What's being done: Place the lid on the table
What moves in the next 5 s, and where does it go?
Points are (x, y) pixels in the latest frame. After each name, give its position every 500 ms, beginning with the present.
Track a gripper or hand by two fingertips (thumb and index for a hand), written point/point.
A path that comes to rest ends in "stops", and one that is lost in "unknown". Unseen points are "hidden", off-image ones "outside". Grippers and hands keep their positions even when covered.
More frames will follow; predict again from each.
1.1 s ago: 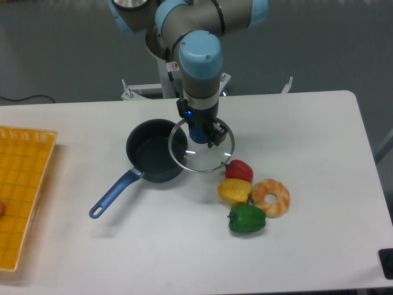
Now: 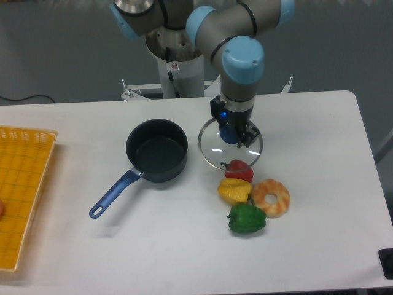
glass lid with blue knob: (230, 144) (252, 143) (274, 146) (290, 153) (300, 157) (302, 158) (303, 160) stops
dark saucepan with blue handle: (151, 157) (151, 157) (151, 157) (151, 157) (151, 157) (154, 159) (170, 169) (186, 180) (203, 183) (209, 187) (208, 191)
human hand: outside outside outside outside (126, 216)/(115, 219) (127, 201)/(120, 206) (150, 226)/(155, 229) (173, 251)/(190, 251) (186, 253)/(203, 254) (191, 255)/(208, 257) (190, 257)/(206, 259)
gripper: (237, 144)/(225, 133) (259, 143)/(247, 132) (282, 146)/(271, 134) (297, 155)/(286, 144) (307, 159)/(297, 147) (309, 159)/(299, 148) (311, 163)/(301, 151) (311, 162)/(301, 150) (311, 162)/(300, 151) (314, 165)/(297, 147) (318, 165)/(298, 143)

